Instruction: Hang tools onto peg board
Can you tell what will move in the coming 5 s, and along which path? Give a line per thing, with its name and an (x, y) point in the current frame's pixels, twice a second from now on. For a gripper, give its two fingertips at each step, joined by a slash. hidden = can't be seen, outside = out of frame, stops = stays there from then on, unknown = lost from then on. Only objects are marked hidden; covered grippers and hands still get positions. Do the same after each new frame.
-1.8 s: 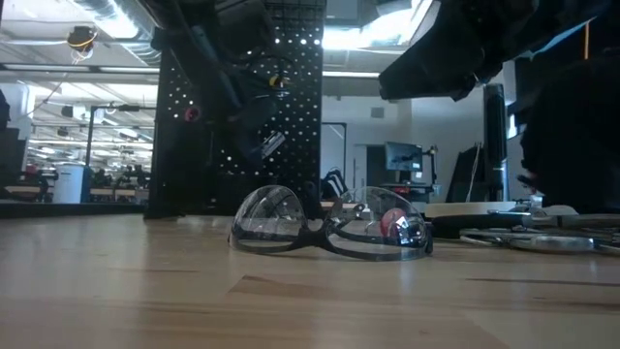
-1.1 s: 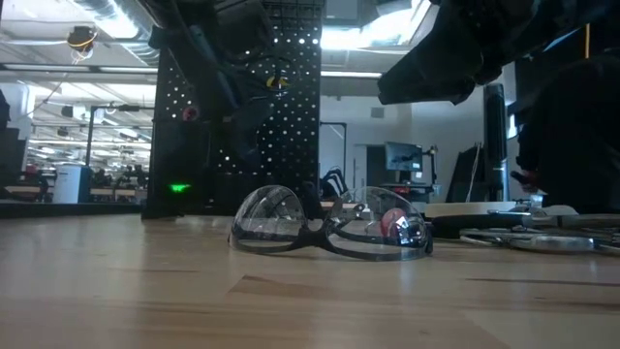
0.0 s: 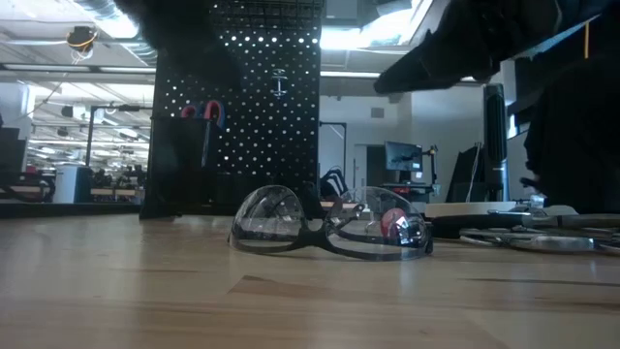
small tan and silver tool: hidden hidden hidden hidden hidden hidden (378, 180) (325, 131) (282, 128) (260, 129) hidden
robot's left gripper: (245, 101)/(245, 93) (239, 134)/(238, 128) (239, 133)/(240, 127) (234, 142)/(233, 139) (248, 131)/(249, 126) (249, 130)/(250, 125) (258, 125)/(258, 121) (258, 125)/(259, 120) (222, 128)/(218, 119) (206, 118)/(201, 109) (206, 119)/(202, 110)
robot's right gripper: (381, 82)/(377, 88) (427, 129)/(399, 126) (433, 173)/(401, 160) (429, 228)/(398, 209) (428, 241)/(400, 230) (417, 247)/(404, 241) (378, 178)/(372, 176) (320, 127)/(319, 128) (284, 122)/(289, 123) (245, 151)/(251, 151) (248, 162)/(258, 162)

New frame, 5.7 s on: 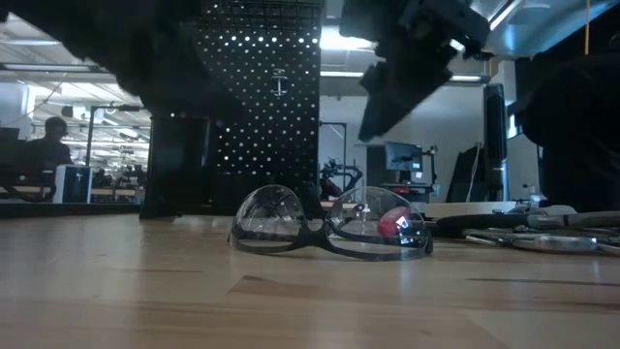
metal peg hook: hidden hidden hidden hidden hidden (260, 144) (250, 161) hidden hidden hidden hidden
robot's left gripper: (244, 132)/(246, 129) (223, 179)/(222, 179) (221, 181)/(221, 181) (221, 173)/(220, 172) (209, 141)/(208, 140) stops
robot's right gripper: (375, 137)/(364, 142) (365, 208)/(367, 211) (357, 231)/(359, 233) (349, 223)/(349, 224) (284, 150)/(284, 150) (263, 137)/(263, 137) (255, 152)/(258, 153) (257, 148)/(269, 152) (385, 132)/(384, 138) (519, 200)/(501, 199) (528, 220)/(506, 216)

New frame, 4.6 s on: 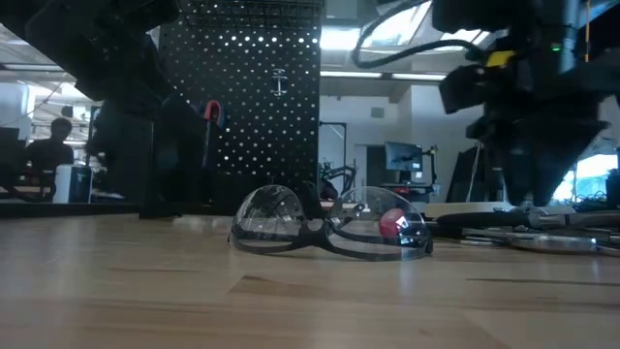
metal peg hook: (511, 213) (511, 213) (513, 212) (356, 119) (297, 128) (259, 142) (255, 155) hidden hidden hidden hidden
robot's left gripper: (209, 141)/(209, 139) (209, 141)/(209, 139) (210, 141)/(209, 139) (210, 140)/(210, 138) (212, 138)/(212, 135) (212, 138)/(212, 136) (212, 138)/(212, 136) (212, 138)/(212, 136) (212, 138)/(212, 136) (212, 137)/(213, 135) (218, 134)/(219, 131)
robot's right gripper: (540, 203)/(518, 202) (531, 226)/(510, 221) (519, 211)/(518, 211) (356, 126)/(356, 126) (275, 106)/(275, 106) (250, 142)/(251, 142) (255, 161)/(256, 161) (258, 141)/(266, 142) (390, 130)/(385, 134) (497, 203)/(483, 200) (480, 222)/(469, 216)

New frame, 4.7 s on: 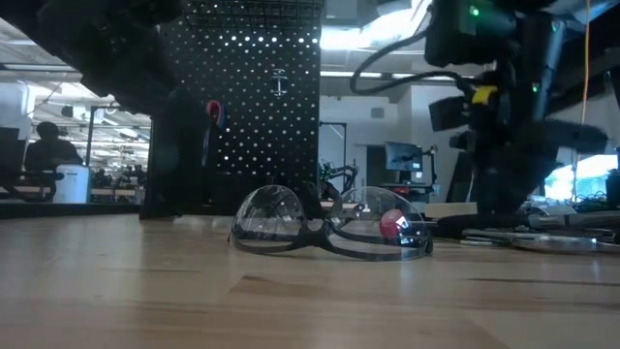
small metal bracket: hidden hidden hidden (435, 198) (331, 126) (274, 130) (262, 160) (263, 172) hidden hidden hidden
robot's left gripper: (215, 135)/(216, 133) (218, 134)/(218, 131) (218, 134)/(219, 131) (219, 134)/(219, 132) (222, 130)/(222, 127) (225, 125)/(225, 122) stops
robot's right gripper: (495, 220)/(482, 215) (478, 226)/(468, 220) (478, 228)/(476, 227) (443, 197)/(442, 197) (318, 107)/(318, 107) (259, 125)/(259, 125) (255, 157)/(255, 157) (251, 162)/(257, 162) (328, 126)/(329, 128) (459, 172)/(449, 173) (536, 210)/(514, 210)

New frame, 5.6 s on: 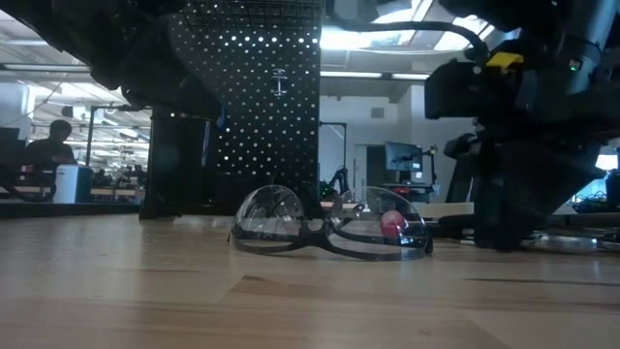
curved silver hook: (482, 240) (482, 240) (481, 242) (471, 242) (444, 242) (439, 243) (440, 244) (441, 245) (437, 225) (450, 234) (461, 248)
red-handled screwdriver: (399, 222) (401, 224) (400, 226) (398, 227) (362, 225) (350, 225) stops
black-handled screwdriver: (490, 232) (486, 231) (481, 231) (474, 231) (437, 232) (426, 232) stops
shiny metal tool: (553, 242) (553, 242) (553, 242) (551, 242) (518, 241) (510, 240) stops
robot's left gripper: (224, 125)/(225, 122) (224, 125)/(225, 122) (224, 125)/(225, 122) (224, 125)/(225, 122) (224, 125)/(225, 121) (224, 125)/(225, 121) (224, 125)/(225, 121) (223, 126)/(224, 122) (224, 125)/(225, 121) (236, 107)/(237, 102) (271, 86)/(271, 79)
robot's right gripper: (495, 248)/(479, 243) (484, 235)/(473, 232) (492, 251)/(484, 248) (475, 258)/(474, 258) (426, 227)/(426, 227) (446, 220)/(445, 220) (453, 243)/(440, 241) (454, 267)/(452, 266) (442, 231)/(442, 231) (412, 174)/(412, 174) (466, 171)/(465, 171)

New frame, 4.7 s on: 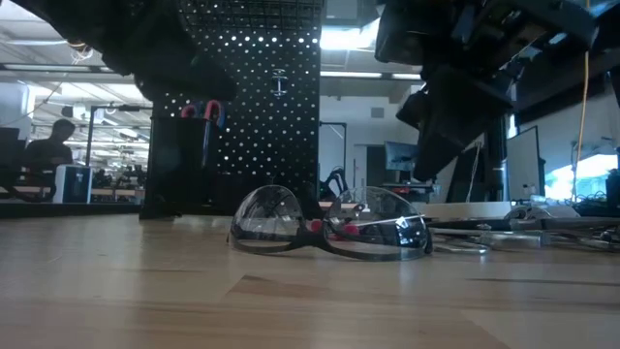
clear safety glasses: (331, 224) (331, 224) (331, 224) (237, 216) (165, 219) (153, 220) stops
curved silver hook: (461, 248) (461, 248) (461, 248) (461, 248) (461, 248) (461, 248) (461, 248) (461, 248) (455, 250) (404, 251) (353, 224)
robot's left gripper: (239, 105)/(239, 100) (313, 94)/(313, 86) (315, 187)/(313, 186) (228, 222)/(225, 225) (322, 49)/(324, 36) (435, 70)/(444, 59) (466, 213)/(476, 212) (467, 261)/(485, 266) (450, 296)/(452, 297) (403, 284)/(403, 284) (365, 225)/(365, 225)
robot's right gripper: (424, 176)/(423, 176) (491, 157)/(489, 157) (478, 94)/(478, 95) (459, 118)/(459, 118) (517, 112)/(516, 113) outside/(617, 34) (605, 54)/(600, 57) (596, 50)/(592, 52) stops

